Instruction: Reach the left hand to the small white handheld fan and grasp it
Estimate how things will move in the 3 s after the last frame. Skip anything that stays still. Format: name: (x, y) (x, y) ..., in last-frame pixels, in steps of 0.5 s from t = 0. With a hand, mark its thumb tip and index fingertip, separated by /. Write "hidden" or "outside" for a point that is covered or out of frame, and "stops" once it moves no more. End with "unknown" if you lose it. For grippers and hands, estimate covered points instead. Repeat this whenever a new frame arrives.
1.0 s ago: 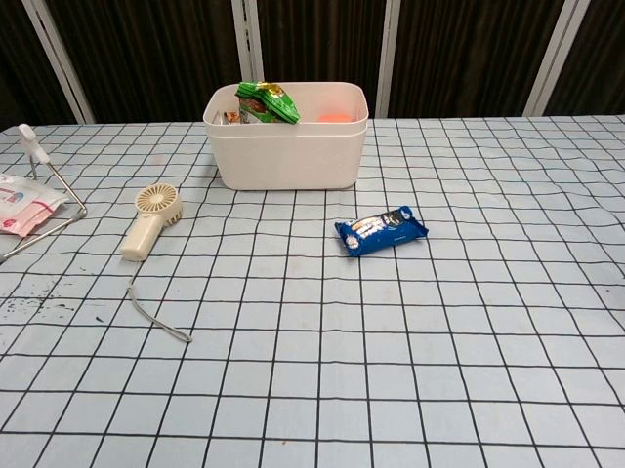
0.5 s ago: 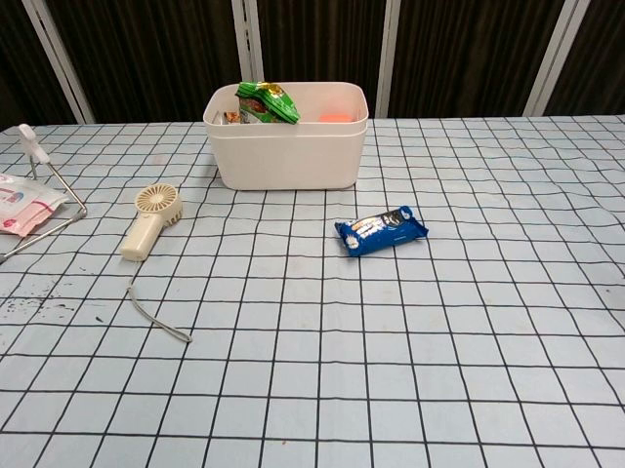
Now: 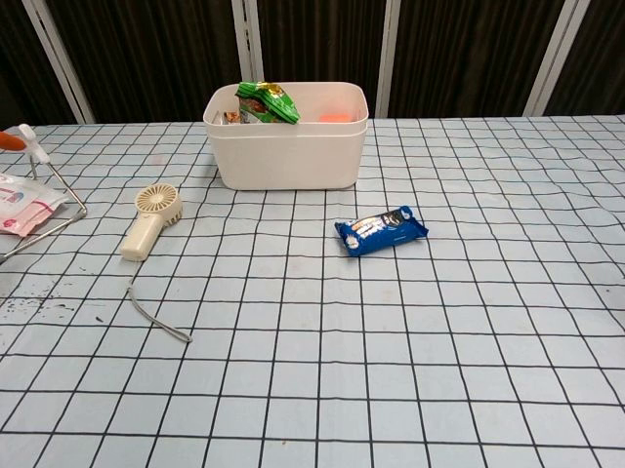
left robot hand: (0, 195)/(24, 146) (70, 228)/(102, 185) (107, 244)/(142, 204) (117, 249)/(151, 209) (118, 252)/(152, 211) (119, 258)/(153, 213) (122, 261)/(154, 215)

